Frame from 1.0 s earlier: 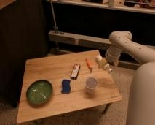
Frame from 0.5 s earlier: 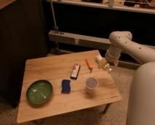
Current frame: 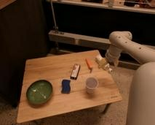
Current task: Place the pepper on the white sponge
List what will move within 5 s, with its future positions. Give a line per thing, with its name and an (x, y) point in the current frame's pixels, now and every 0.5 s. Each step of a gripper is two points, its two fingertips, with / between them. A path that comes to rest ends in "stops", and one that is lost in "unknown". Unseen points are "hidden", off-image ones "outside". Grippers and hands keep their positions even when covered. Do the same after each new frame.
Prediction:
robot's right gripper: (99, 67)/(113, 65) (99, 67)/(113, 65) (96, 65)/(110, 61) (89, 61)/(100, 57) (88, 62)/(99, 56) (84, 62)/(95, 56) (83, 64)/(93, 58) (82, 65)/(92, 59) (83, 67)/(93, 62) (85, 68)/(92, 64) (88, 66)/(89, 66)

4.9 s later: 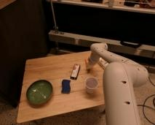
orange pepper: (87, 65) (87, 62) (84, 64) (76, 73) (73, 75) (70, 76) (67, 80) (67, 84) (66, 86) stops
robot's right gripper: (87, 67)/(89, 66) (89, 63)/(89, 63) (85, 66)/(86, 66) (79, 74)/(80, 74) (79, 75)/(79, 74) (70, 77)/(71, 76) (68, 81)/(69, 80) (67, 84)/(68, 83) (67, 85)/(68, 84) (67, 86)/(68, 85) (63, 88)/(72, 84)

